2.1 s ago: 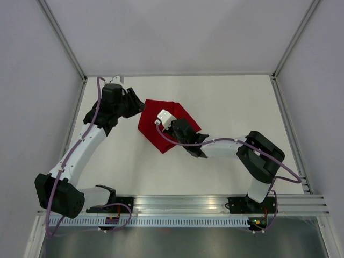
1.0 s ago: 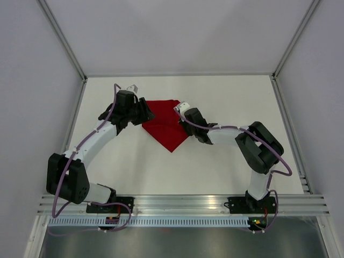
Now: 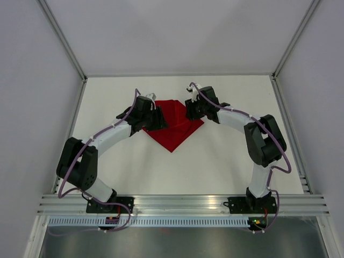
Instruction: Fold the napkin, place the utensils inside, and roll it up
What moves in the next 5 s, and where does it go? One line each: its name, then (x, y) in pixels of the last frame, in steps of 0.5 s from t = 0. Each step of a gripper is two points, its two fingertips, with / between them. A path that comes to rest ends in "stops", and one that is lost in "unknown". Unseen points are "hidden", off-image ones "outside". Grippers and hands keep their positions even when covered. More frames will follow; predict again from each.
robot's left gripper: (161, 127)/(168, 126) (163, 128)/(170, 126) (164, 129)/(171, 128) (165, 132)/(172, 130) (167, 132)/(174, 131) (176, 132)/(184, 134) (181, 132)/(190, 137) (186, 131)/(193, 138) (188, 133)/(195, 139) (187, 130)/(193, 136) (187, 129)/(192, 135)
robot's right gripper: (186, 116)/(193, 113) (187, 123)/(193, 121) (192, 121)/(192, 121) (195, 122)/(195, 122) (197, 124)/(197, 124) (197, 124)/(197, 124) (196, 122)/(198, 121) (196, 117)/(202, 115) (215, 108)/(219, 107) (219, 107)/(223, 107) (219, 107)/(223, 107)

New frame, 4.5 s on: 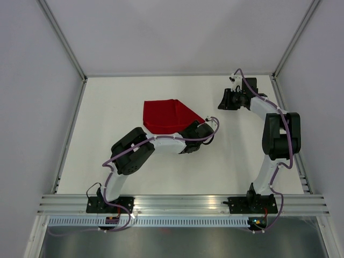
red napkin: (169, 121) (169, 121) (169, 121) (169, 121) (170, 121) (173, 123) (180, 135) (180, 141) stops
robot's left gripper: (187, 130)/(193, 136) (187, 129)/(192, 135) (187, 129)/(192, 134) (189, 130)/(192, 133) (191, 132)/(191, 132) (193, 138)/(193, 138) (194, 154)/(194, 154) (190, 162)/(190, 162) (189, 164)/(189, 164) stops
robot's right gripper: (219, 107)/(223, 107) (220, 107)/(223, 107) (228, 98)/(232, 98) (229, 98)/(233, 99) (229, 98)/(232, 99) (229, 105)/(232, 105) (218, 132)/(221, 127) (205, 159)/(205, 149) (198, 168)/(196, 157) (193, 169)/(192, 159) (190, 166)/(189, 159)

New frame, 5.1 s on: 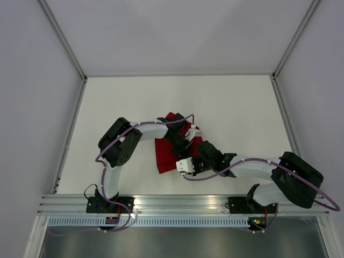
red napkin: (177, 143) (172, 145) (173, 139) (176, 137) (177, 137) (177, 136) (177, 135) (177, 135) stops
robot's left gripper: (188, 165)/(188, 165) (185, 162)/(185, 162) (178, 155)/(182, 158) (163, 132)/(171, 135) (142, 124)/(152, 124) (143, 122)/(155, 126) (161, 132)/(171, 142) (173, 147)/(179, 159) (178, 150)/(181, 162) (183, 146)/(184, 154) (183, 151)/(183, 154)
robot's right gripper: (190, 165)/(189, 161) (186, 160)/(186, 160) (185, 159)/(185, 159) (185, 157)/(185, 157) (187, 154)/(187, 154) (187, 153)/(187, 153) (187, 153)/(187, 153) (187, 153)/(187, 153) stops

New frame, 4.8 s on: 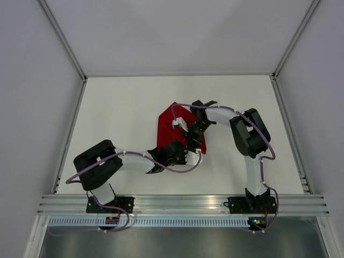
red napkin: (179, 133) (179, 133) (178, 135) (179, 138) stops
robot's left gripper: (183, 151)/(184, 154) (183, 152)/(183, 152) (185, 153)/(185, 153) (183, 156)/(183, 156) (183, 158)/(183, 158) (186, 157)/(186, 157) (186, 159)/(186, 159) (186, 159)/(186, 159) (186, 159)/(186, 159) (186, 157)/(187, 158) (179, 140)/(181, 141)
robot's right gripper: (189, 151)/(189, 151) (189, 151)/(189, 151) (192, 148)/(192, 144) (197, 132)/(199, 128) (210, 132)/(213, 126) (199, 159)/(200, 150) (193, 165)/(191, 155) (189, 163)/(188, 157) (189, 159)/(188, 154) (189, 158)/(189, 158) (191, 157)/(191, 157)

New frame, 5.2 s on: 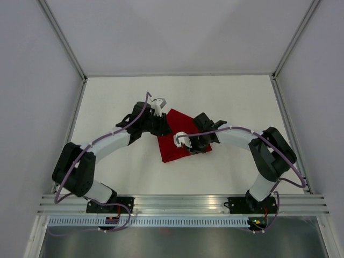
red napkin: (181, 137) (182, 136) (183, 137) (183, 137) (183, 137) (183, 137) (182, 137) (182, 140) (182, 143) (183, 145) (184, 147)
robot's left gripper: (168, 130)/(172, 131) (167, 126)/(174, 130) (176, 132)/(183, 140) (186, 148)/(188, 157) (189, 152)/(190, 162) (188, 151)/(189, 156) (189, 154)/(189, 154) (189, 156)/(189, 156) (186, 160)/(186, 160) (187, 163)/(187, 163) (186, 165)/(186, 165)
robot's right gripper: (191, 153)/(191, 153) (190, 152)/(190, 152) (190, 155)/(190, 155) (191, 156)/(191, 156) (191, 156)/(191, 156) (191, 156)/(191, 156) (192, 157)/(192, 154) (197, 131)/(198, 126) (209, 136)/(211, 128) (194, 162)/(194, 153) (191, 169)/(190, 160)

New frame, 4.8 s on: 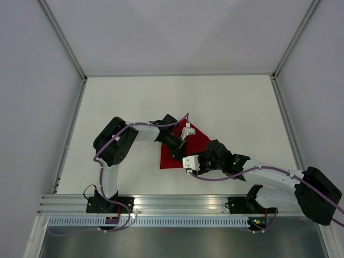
red napkin: (184, 146) (184, 148) (183, 147) (183, 145) (185, 143) (187, 140) (189, 139) (189, 139) stops
robot's left gripper: (187, 164)/(187, 164) (186, 166)/(186, 166) (186, 165)/(186, 165) (185, 160)/(186, 161) (174, 144)/(176, 144) (169, 131)/(173, 133) (176, 132)/(182, 137) (187, 150)/(190, 158) (189, 151)/(191, 159) (191, 154)/(192, 156) (193, 155)/(193, 156)
robot's right gripper: (192, 167)/(191, 157) (191, 171)/(189, 163) (190, 166)/(190, 165) (190, 163)/(190, 163) (191, 158)/(191, 158) (192, 155)/(192, 155) (194, 154)/(194, 154) (195, 154)/(195, 154) (195, 155)/(195, 155) (196, 155)/(195, 154) (200, 136)/(200, 132)

